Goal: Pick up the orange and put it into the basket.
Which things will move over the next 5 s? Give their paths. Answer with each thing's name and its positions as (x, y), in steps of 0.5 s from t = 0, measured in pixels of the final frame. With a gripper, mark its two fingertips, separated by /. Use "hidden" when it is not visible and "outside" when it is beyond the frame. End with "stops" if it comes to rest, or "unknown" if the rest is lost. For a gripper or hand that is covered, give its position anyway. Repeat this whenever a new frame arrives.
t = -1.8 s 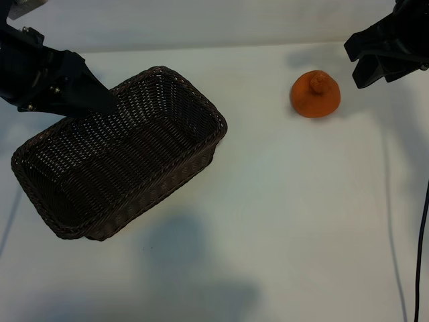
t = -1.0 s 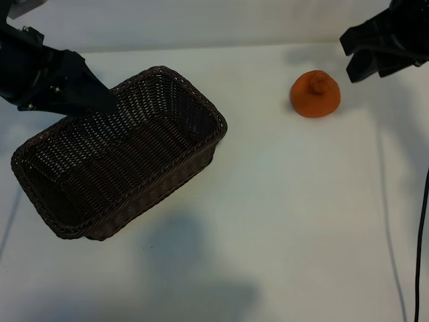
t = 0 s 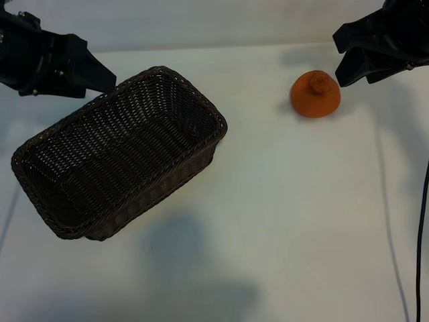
robot's left gripper: (88, 89)/(116, 84) (60, 98)/(90, 99) outside outside/(13, 95) (9, 159)/(46, 141) (5, 191)/(43, 172) outside/(37, 166) (3, 193)/(39, 174) (25, 201)/(57, 183) (44, 206)/(74, 188) (61, 197)/(69, 191)

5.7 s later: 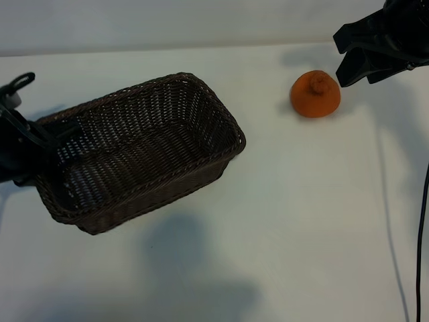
dark brown wicker basket: (136, 151) (147, 140) (159, 134) (174, 134) (190, 134) (197, 138) (199, 138) (199, 139) stops
robot's left gripper: (51, 184)/(60, 179) (60, 143)/(69, 139) (71, 144)/(80, 142) (87, 131)/(95, 128) (119, 139)/(126, 137) (126, 145)/(133, 143) (128, 142)/(135, 140) (128, 143)/(135, 141) (122, 148)/(146, 140) (121, 157)/(146, 149) (101, 153)/(128, 146)

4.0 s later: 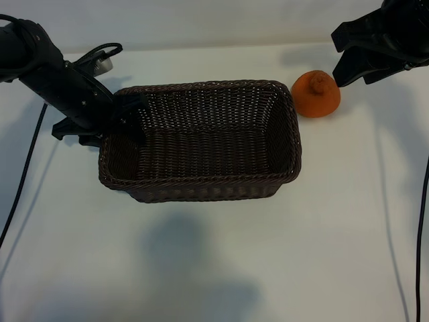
robot's left gripper: (122, 148)/(146, 141) (121, 158)/(146, 150) (100, 152)/(127, 146) (78, 146)/(108, 141) (62, 129)/(94, 124) (33, 117)/(64, 107) (38, 108)/(68, 96) (70, 155)/(97, 143) (76, 154)/(102, 142) (72, 148)/(98, 137) (63, 140)/(90, 130)

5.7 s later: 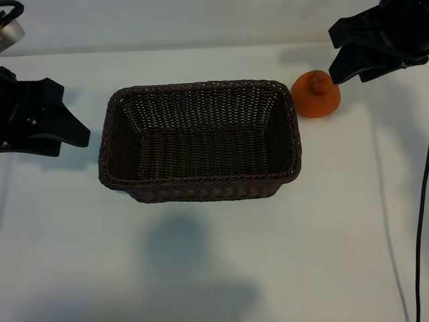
robot's left gripper: (60, 150)/(88, 141) (63, 143)/(90, 133) stops
robot's right gripper: (334, 76)/(358, 75) (334, 76)/(358, 75) (334, 73)/(357, 71) (333, 68)/(367, 61) (343, 52)/(377, 43) (333, 63)/(365, 54) (322, 76)/(352, 68) (314, 70)/(342, 64) (308, 88)/(336, 82) (305, 95)/(331, 90) (315, 93)/(320, 92)

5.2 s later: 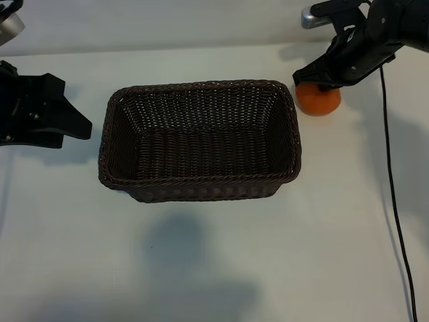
orange: (318, 93) (325, 92) (332, 90) (344, 84) (356, 84) (363, 79) (362, 77) (327, 84) (273, 93) (245, 97) (216, 102)
robot's right gripper: (321, 87)/(323, 86) (329, 85)/(331, 85) (334, 85)/(337, 84) (348, 73)/(350, 72) (360, 75)/(362, 74) (372, 71)/(375, 70) (369, 68)/(372, 67) (333, 78)/(335, 77) (273, 90)/(275, 89) (240, 76)/(243, 75) (226, 73)/(228, 72)

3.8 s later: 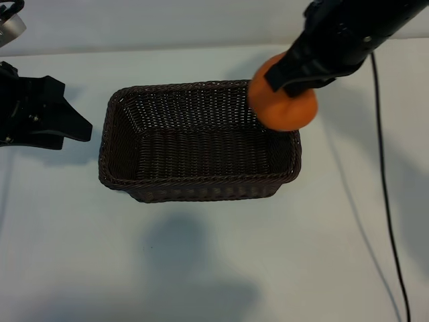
orange: (282, 92) (254, 96) (225, 100) (197, 104) (194, 112) (209, 124) (221, 133) (224, 137) (226, 146) (227, 152) (227, 152)
robot's right gripper: (288, 89)/(291, 87) (246, 82)/(249, 80) (234, 74)/(236, 72) (198, 100)/(200, 98) (193, 111)/(195, 110) (210, 128)/(212, 126) (220, 126)/(221, 125) (223, 135)/(224, 134) (216, 146)/(235, 128) (216, 133)/(237, 113) (232, 111)/(248, 95)

